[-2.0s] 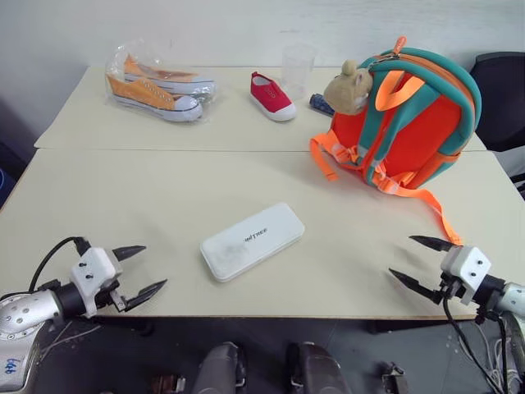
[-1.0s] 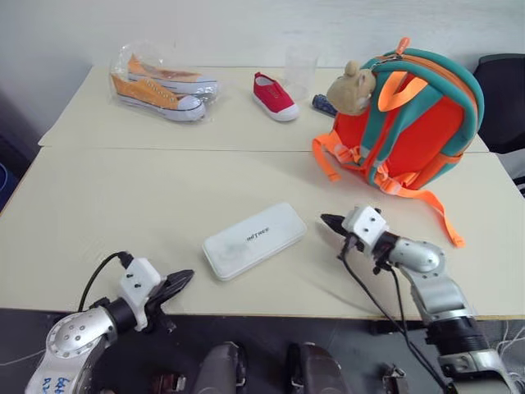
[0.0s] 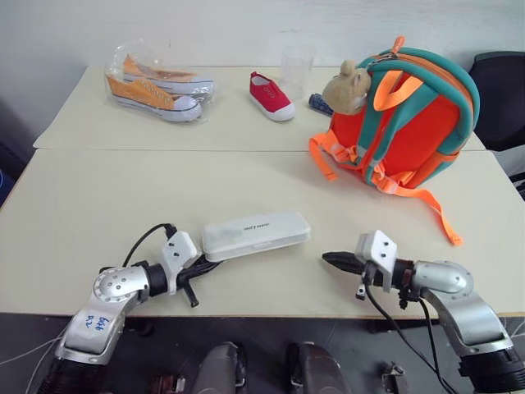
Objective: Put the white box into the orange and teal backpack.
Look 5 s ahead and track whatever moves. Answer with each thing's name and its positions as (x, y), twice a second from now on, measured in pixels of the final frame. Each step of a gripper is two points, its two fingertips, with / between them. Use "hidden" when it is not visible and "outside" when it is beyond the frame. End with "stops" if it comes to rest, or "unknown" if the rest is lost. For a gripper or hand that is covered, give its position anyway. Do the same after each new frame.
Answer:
white plastic box: (256, 236) (263, 239) (272, 241) (293, 249) (296, 249) (296, 249) (294, 250) (268, 221) (238, 186) (224, 198) (167, 172)
orange and teal backpack: (407, 121) (407, 121) (407, 121) (407, 121) (407, 121) (407, 121) (407, 121) (407, 121) (407, 121) (394, 116) (368, 160)
beige plush keychain: (349, 90) (349, 90) (349, 90) (349, 90) (349, 90) (349, 90) (349, 90) (349, 90) (349, 90) (333, 85) (300, 167)
left gripper: (224, 259)/(220, 255) (217, 256)/(214, 252) (221, 247)/(219, 243) (240, 251)/(237, 249) (214, 253)/(208, 254) (255, 234)/(241, 243) (277, 240)/(267, 249) (252, 223)/(244, 230) (220, 202)/(215, 209) (208, 213)/(203, 219) (157, 186)/(154, 194)
right gripper: (322, 257)/(324, 254) (325, 253)/(327, 250) (326, 248)/(328, 244) (345, 255)/(347, 252) (364, 258)/(367, 254) (353, 251)/(355, 248) (340, 246)/(342, 243) (350, 208)/(367, 198) (365, 159)/(400, 141) (338, 125)/(361, 127) (317, 205)/(324, 208)

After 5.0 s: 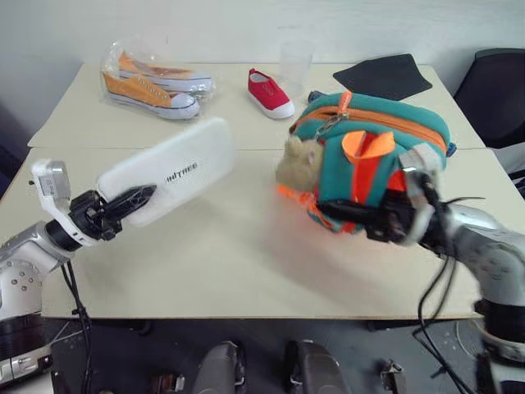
white plastic box: (167, 172) (201, 162) (252, 154) (250, 129) (269, 149) (277, 167) hidden hidden hidden hidden hidden
orange and teal backpack: (368, 160) (357, 185) (372, 189) (378, 192) (379, 198) (381, 199) (382, 195) (380, 191) (380, 187) (380, 184) (378, 183)
beige plush keychain: (300, 167) (311, 193) (316, 194) (321, 195) (323, 202) (320, 208) (315, 199) (312, 195) (315, 189) (317, 183) (274, 134)
left gripper: (157, 186)/(154, 194) (180, 181)/(176, 189) (231, 176)/(226, 182) (231, 156)/(226, 163) (244, 169)/(239, 167) (249, 179)/(249, 167) (317, 185)/(319, 172) (332, 193)/(337, 164) (325, 200)/(322, 162) (317, 200)/(311, 165) (276, 141)/(266, 120)
right gripper: (317, 205)/(324, 208) (340, 231)/(347, 232) (340, 236)/(346, 238) (346, 243)/(353, 245) (345, 246)/(352, 247) (345, 244)/(352, 245) (342, 243)/(348, 245) (339, 238)/(346, 240) (337, 229)/(344, 232) (336, 222)/(344, 226) (346, 222)/(353, 226)

